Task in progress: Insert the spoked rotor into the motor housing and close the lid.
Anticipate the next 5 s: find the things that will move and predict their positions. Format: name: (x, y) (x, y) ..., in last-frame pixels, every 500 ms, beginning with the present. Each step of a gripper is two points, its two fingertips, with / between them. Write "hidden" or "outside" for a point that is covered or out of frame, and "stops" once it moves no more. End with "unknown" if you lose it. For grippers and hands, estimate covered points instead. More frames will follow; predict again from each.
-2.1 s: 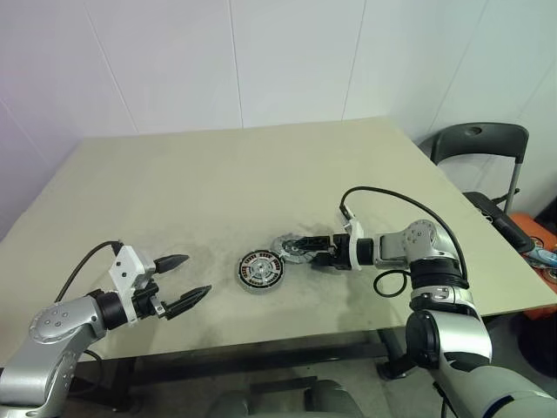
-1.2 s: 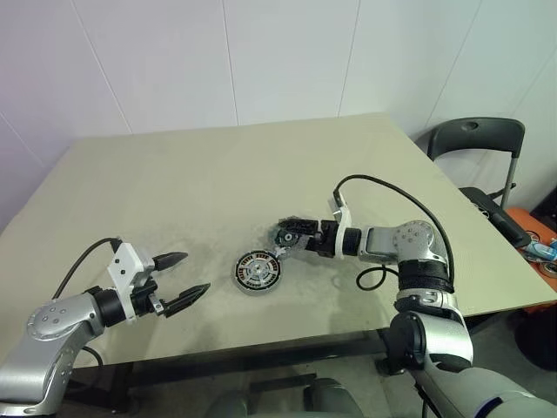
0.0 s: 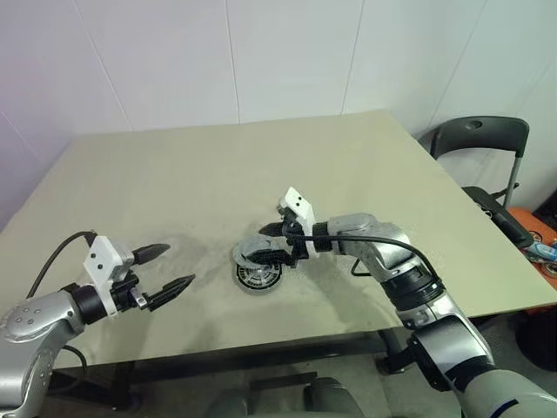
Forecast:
round gray lid: (256, 251) (255, 254) (255, 255) (252, 254) (257, 263) (264, 269) (267, 272) (265, 273) stops
motor housing with spoked rotor: (259, 271) (258, 271) (258, 271) (256, 273) (259, 275) (263, 276) (266, 279) stops
left gripper: (171, 246)/(196, 275) (176, 248)/(200, 277) (175, 247)/(201, 276) (175, 247)/(201, 276) (175, 253)/(200, 280) (175, 253)/(200, 280) (176, 254)/(201, 282) (177, 254)/(202, 282) (178, 253)/(203, 282) (190, 253)/(212, 278) (219, 255)/(232, 271)
right gripper: (246, 257)/(259, 232) (244, 262)/(256, 236) (244, 262)/(255, 239) (242, 259)/(252, 238) (250, 271)/(254, 247) (261, 278)/(259, 252) (265, 281)/(261, 255) (265, 284)/(259, 255) (268, 287)/(260, 258) stops

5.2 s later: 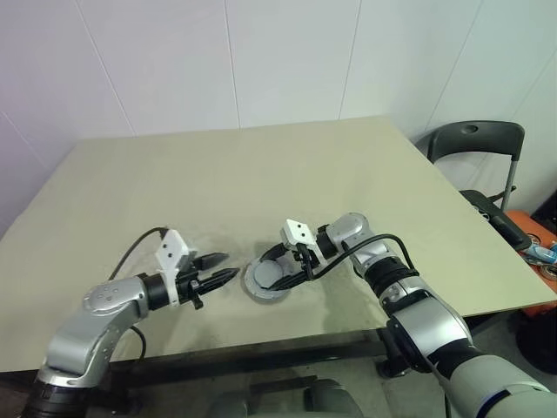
round gray lid: (267, 277) (268, 276) (268, 276) (268, 275) (269, 273) (268, 274) (268, 274) (264, 274) (260, 270) (263, 256) (267, 237)
motor housing with spoked rotor: (266, 280) (268, 280) (268, 279) (268, 278) (268, 277) (268, 277) (268, 277) (265, 278) (261, 274) (263, 259) (268, 241)
left gripper: (229, 255)/(239, 269) (249, 273)/(252, 276) (252, 280)/(254, 282) (252, 284)/(254, 285) (254, 286)/(257, 287) (254, 286)/(257, 288) (253, 287)/(256, 289) (248, 288)/(251, 291) (244, 282)/(247, 285) (233, 276)/(235, 275) (217, 270)/(219, 263)
right gripper: (268, 289)/(259, 260) (268, 289)/(259, 260) (268, 289)/(260, 258) (269, 278)/(264, 246) (288, 237)/(292, 225) (296, 244)/(307, 252) (280, 257)/(295, 273) (275, 262)/(284, 272) (275, 260)/(282, 268) (278, 246)/(285, 255) (284, 228)/(291, 237)

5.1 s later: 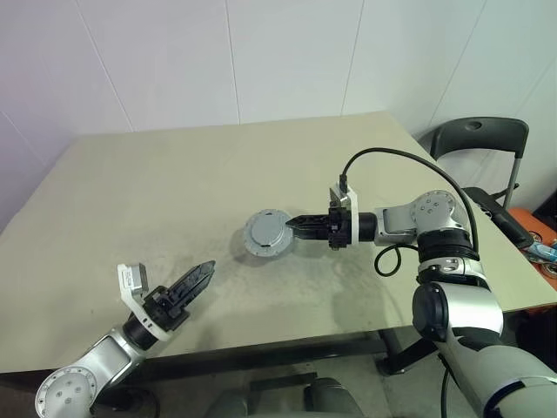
round gray lid: (268, 233) (257, 237) (245, 242) (235, 246) (222, 246) (209, 247) (190, 248) (173, 249) (177, 256) (180, 259) (180, 260)
motor housing with spoked rotor: (269, 236) (258, 240) (246, 245) (236, 248) (223, 249) (210, 250) (191, 251) (175, 253) (178, 259) (180, 263) (181, 264)
left gripper: (213, 268)/(215, 260) (217, 265)/(220, 255) (219, 258)/(223, 245) (220, 253)/(226, 238) (208, 254)/(212, 239) (196, 256)/(198, 240) (180, 256)/(179, 241) (165, 256)/(162, 243) (170, 268)/(167, 241) (179, 293)/(186, 263) (193, 275)/(217, 265)
right gripper: (285, 223)/(292, 233) (275, 227)/(283, 236) (264, 229)/(273, 237) (255, 231)/(265, 239) (261, 230)/(269, 236) (267, 230)/(274, 234) (271, 236)/(277, 227) (272, 246)/(279, 220) (272, 248)/(278, 223) (276, 249)/(282, 224) (293, 250)/(299, 225)

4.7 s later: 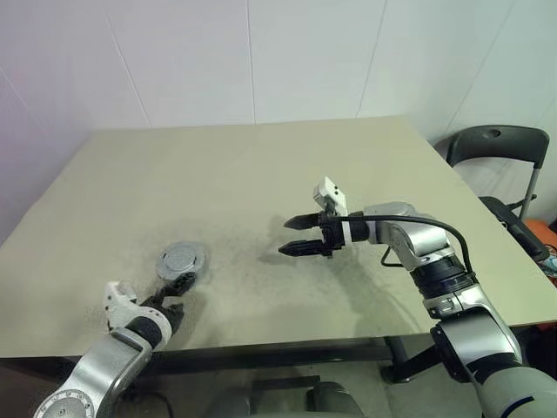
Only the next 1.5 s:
left gripper: (183, 304)/(195, 274) (199, 255)/(231, 259) (173, 232)/(202, 246) (157, 204)/(188, 217)
right gripper: (278, 250)/(284, 225) (304, 250)/(309, 225) (313, 247)/(320, 220) (314, 241)/(326, 217)

